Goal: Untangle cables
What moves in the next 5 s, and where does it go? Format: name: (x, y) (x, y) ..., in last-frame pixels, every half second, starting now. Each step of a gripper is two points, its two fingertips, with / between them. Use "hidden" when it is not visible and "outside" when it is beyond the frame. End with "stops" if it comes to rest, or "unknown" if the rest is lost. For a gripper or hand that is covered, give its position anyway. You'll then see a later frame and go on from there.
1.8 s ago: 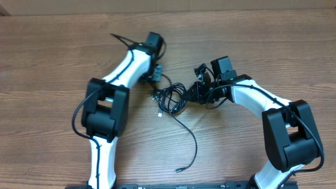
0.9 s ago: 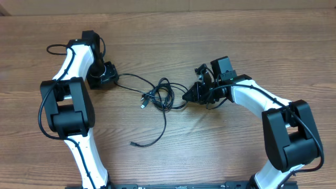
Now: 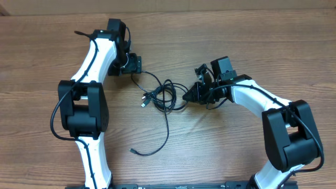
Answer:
black cable bundle: (160, 100) (161, 100) (160, 94) (156, 86) (146, 89) (166, 105) (165, 106) (163, 107) (163, 106) (163, 105) (165, 98)
robot's left gripper: (121, 74)/(140, 72) (131, 80)/(140, 79) (138, 67)/(138, 67) (138, 40)/(138, 40) (152, 52)/(152, 52) (168, 68)/(168, 68) (167, 70)/(167, 70) (167, 71)/(167, 71) (168, 73)/(168, 73) (167, 73)/(168, 73) (156, 72)/(156, 72)
robot's right gripper: (185, 98)/(185, 98) (185, 98)/(185, 98) (185, 98)/(185, 98) (183, 96)/(184, 96) (188, 81)/(191, 90) (187, 75)/(189, 90) (185, 76)/(190, 84) (165, 92)/(174, 89) (166, 82)/(176, 79) (170, 79)/(171, 79) (186, 63)/(186, 63)

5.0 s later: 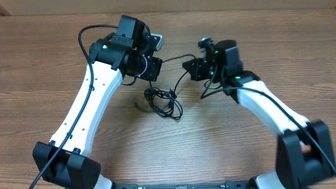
black cable bundle: (165, 98) (178, 95) (185, 98) (184, 99) (184, 101) (184, 102) (184, 102) stops
robot's left gripper: (156, 72)/(156, 72) (146, 70)/(148, 70) (148, 75)/(154, 76) (153, 89)/(159, 89) (162, 106)/(170, 106) (158, 107)/(165, 106) (152, 100)/(160, 99) (136, 98)/(142, 96) (119, 91)/(125, 87) (118, 102)/(125, 97) (119, 103)/(132, 95)
robot's right gripper: (186, 63)/(186, 63) (198, 51)/(198, 51) (221, 62)/(221, 62) (220, 74)/(220, 74) (213, 83)/(213, 83) (213, 84)/(213, 84) (214, 88)/(215, 88) (204, 91)/(214, 92) (175, 115)/(184, 111) (167, 118)/(174, 111) (164, 114)/(170, 107)

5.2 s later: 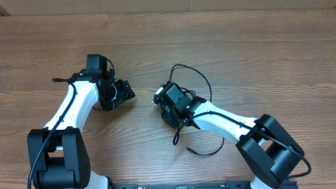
black cable bundle: (184, 104) (189, 109) (189, 111) (182, 110) (179, 109) (179, 108) (180, 108) stops
robot's left gripper: (120, 103)/(134, 95) (119, 104)/(137, 94) (122, 103)/(133, 98) (134, 104)/(145, 100) (152, 101)/(162, 100) (158, 102)/(161, 102) (162, 103)/(163, 103) (157, 96)/(157, 96) (145, 101)/(154, 102) (156, 96)/(164, 97) (162, 100)/(165, 101)
robot's right gripper: (167, 117)/(172, 111) (170, 117)/(170, 117) (161, 104)/(161, 104) (168, 93)/(168, 93) (165, 91)/(165, 91) (164, 92)/(164, 92) (166, 90)/(166, 90) (172, 87)/(172, 87) stops

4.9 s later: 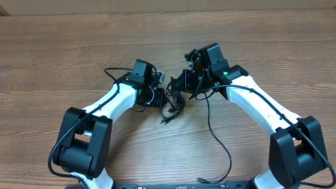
black cable bundle: (182, 107) (182, 107) (182, 107) (182, 107) (182, 107) (182, 106) (180, 106) (179, 106) (178, 106) (178, 105) (177, 101)
robot's left gripper: (161, 101)/(165, 101) (164, 95)/(164, 95) (146, 93)/(154, 93) (156, 94)/(164, 95) (166, 97)/(169, 97) (167, 99)/(168, 99) (165, 100)/(165, 100) (163, 100)/(163, 100) (163, 100)/(163, 100) (161, 101)/(161, 101) (152, 90)/(152, 90)
robot's right gripper: (173, 86)/(173, 86) (174, 86)/(174, 86) (176, 86)/(176, 86) (176, 86)/(176, 86) (176, 86)/(176, 86) (179, 86)/(179, 86) (175, 85)/(182, 87) (176, 89)/(185, 91) (176, 90)/(184, 91) (180, 89)/(181, 89) (187, 89)/(187, 90)

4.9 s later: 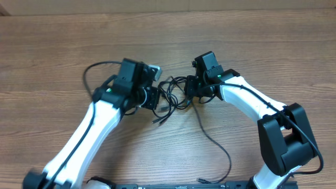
black cable bundle: (179, 103) (169, 96) (171, 97) (172, 98) (172, 99) (173, 100) (173, 100) (173, 100) (173, 99) (171, 98) (166, 97)
robot's left gripper: (158, 95)/(158, 95) (107, 92)/(107, 92) (107, 99)/(107, 99) (120, 110)/(132, 107) (138, 92)/(145, 90) (146, 90)/(151, 86) (151, 92)/(157, 87) (150, 93)/(155, 87) (152, 92)/(155, 88) (153, 90)/(153, 90) (127, 77)/(127, 77)

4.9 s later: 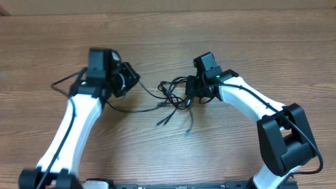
black cable bundle: (167, 97) (163, 98) (160, 99) (159, 100) (159, 99) (160, 99) stops
robot's left gripper: (135, 76)/(135, 76) (88, 91)/(88, 91) (59, 109)/(60, 108) (60, 116)/(67, 99) (85, 106)/(96, 92) (120, 103)/(132, 98) (154, 95)/(166, 93) (166, 94)/(178, 93) (166, 94)/(177, 94) (173, 94)/(181, 94) (179, 96)/(179, 96)
robot's right gripper: (189, 89)/(189, 89) (188, 89)/(189, 89) (188, 89)/(189, 89) (186, 89)/(191, 90) (180, 87)/(197, 91) (177, 90)/(194, 92) (189, 89)/(201, 93) (187, 95)/(196, 98) (191, 96)/(192, 96) stops

